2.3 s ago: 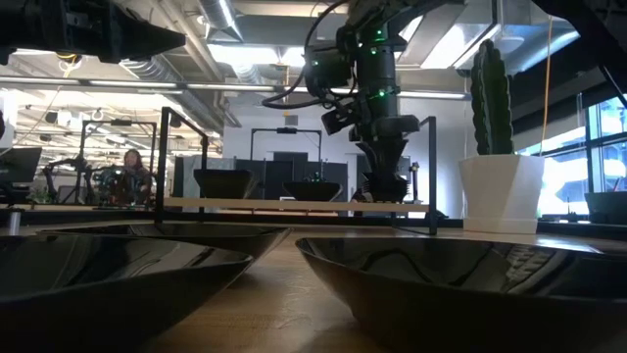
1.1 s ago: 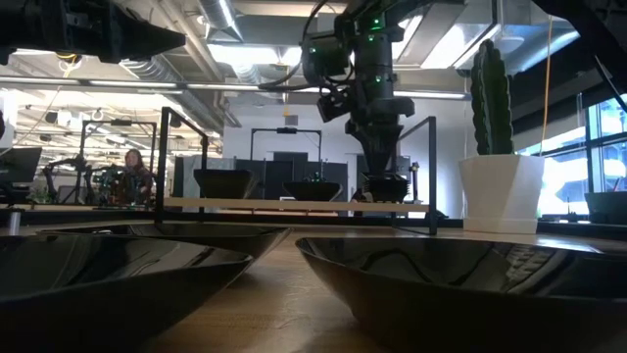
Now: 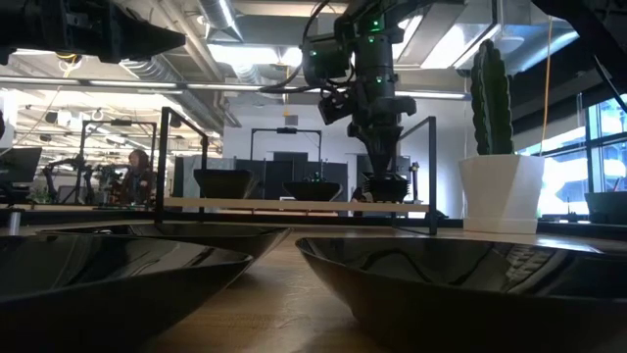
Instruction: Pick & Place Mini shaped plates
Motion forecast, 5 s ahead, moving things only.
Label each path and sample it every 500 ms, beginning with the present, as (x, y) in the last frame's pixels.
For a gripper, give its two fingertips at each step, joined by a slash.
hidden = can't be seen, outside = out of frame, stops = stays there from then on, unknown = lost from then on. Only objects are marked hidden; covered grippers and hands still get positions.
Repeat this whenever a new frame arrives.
robot's right gripper: (378, 179)/(378, 179) (379, 179)/(376, 178) (378, 182)/(376, 181) (377, 182)/(376, 182) (379, 175)/(377, 175) (349, 117)/(349, 117) (417, 114)/(417, 114) (463, 128)/(463, 128) (470, 149)/(470, 149) (472, 168)/(472, 168) (484, 70)/(483, 70)

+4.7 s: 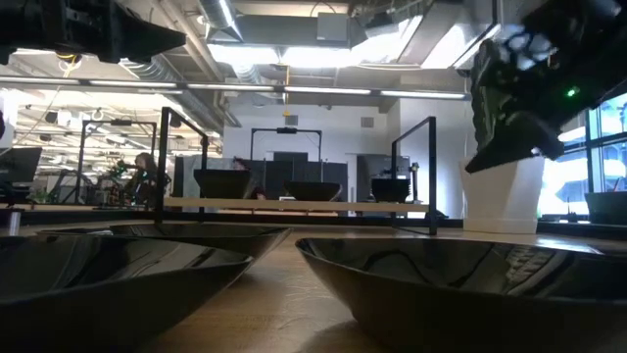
robot's right gripper: (466, 168)/(466, 168) outside outside outside (495, 14)/(494, 15) (504, 16)/(503, 16) (501, 18)/(500, 18) (503, 23)/(501, 24) stops

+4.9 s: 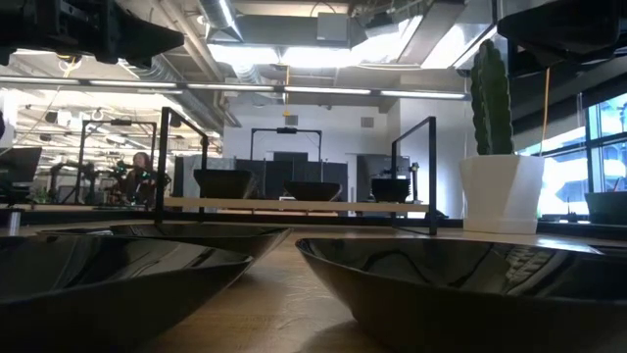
robot's right gripper: (507, 20)/(503, 22) (507, 20)/(503, 22) (507, 24)/(504, 26) (507, 24)/(504, 26) (507, 24)/(504, 26) (507, 24)/(504, 26) (508, 25)/(504, 27) (507, 24)/(503, 26) (507, 22)/(503, 24) (506, 25)/(502, 28) (449, 47)/(448, 48)

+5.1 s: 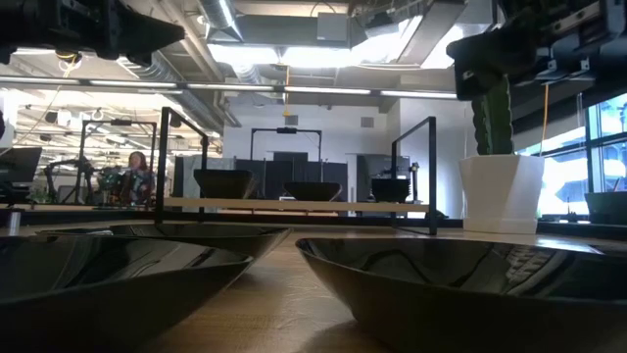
glossy black oval mini plate: (168, 251) (168, 251) (168, 251) (168, 251) (168, 251) (167, 251) (158, 251) (150, 252) (149, 252) (149, 252) (182, 245)
robot's left gripper: (184, 34)/(184, 34) outside (232, 56)/(231, 54) (218, 178)/(215, 178) (224, 209)/(212, 207) (224, 212)/(209, 210) (229, 221)/(214, 219) (222, 193)/(199, 182) (198, 229)/(171, 228) (211, 237)/(185, 238) (204, 253)/(202, 254)
robot's right gripper: (449, 45)/(447, 46) (459, 43)/(456, 46) (461, 56)/(458, 57) (463, 63)/(460, 64) (464, 68)/(461, 70) (465, 75)/(463, 77) (466, 82)/(463, 84) (466, 83)/(463, 85) stops

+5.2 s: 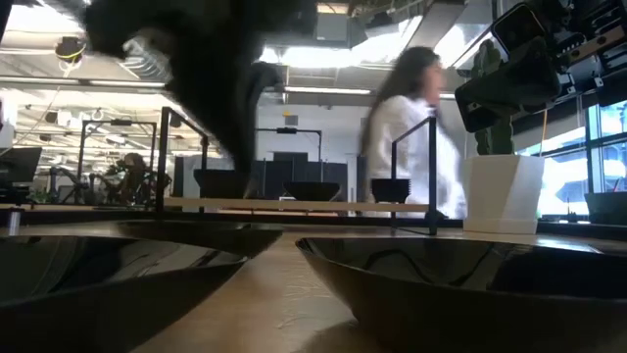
glossy black oval mini plate: (199, 242) (206, 239) (206, 239) (206, 239) (217, 235) (252, 184) (292, 135) (313, 150) (313, 175) (312, 180) (312, 181)
robot's left gripper: (243, 172)/(243, 172) (244, 110)/(244, 110) (175, 128)/(164, 128) (162, 211)/(99, 223) (183, 240)/(140, 253) (184, 224)/(184, 224) (298, 81)/(298, 81) (305, 155)/(305, 155) (309, 179)/(309, 179) (311, 175)/(310, 180) (355, 133)/(358, 139)
robot's right gripper: (466, 88)/(463, 89) (467, 92)/(464, 93) (466, 90)/(464, 92) (467, 91)/(464, 93) (466, 90)/(464, 92) (467, 91)/(464, 93) (467, 92)/(464, 94) (469, 97)/(466, 99) (475, 97)/(472, 98) stops

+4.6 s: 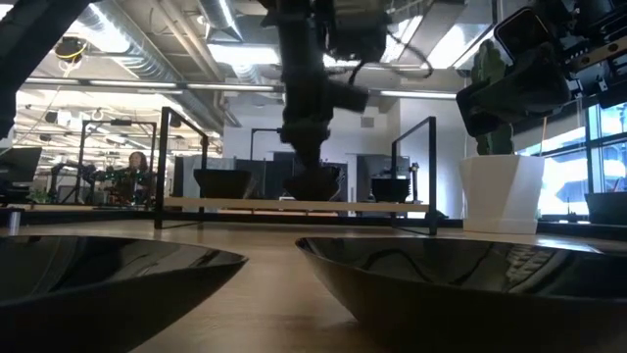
robot's left gripper: (313, 168)/(312, 175) (355, 138)/(357, 142) (345, 163)/(345, 163) (341, 169)/(341, 169) (362, 16)/(362, 16) outside (242, 44)/(242, 44) (236, 48)/(236, 48) stops
robot's right gripper: (475, 96)/(472, 98) (479, 94)/(476, 96) (488, 90)/(485, 92) (488, 90)/(485, 92) (489, 95)/(486, 96) (472, 79)/(469, 81) (547, 29)/(545, 30) outside outside outside outside

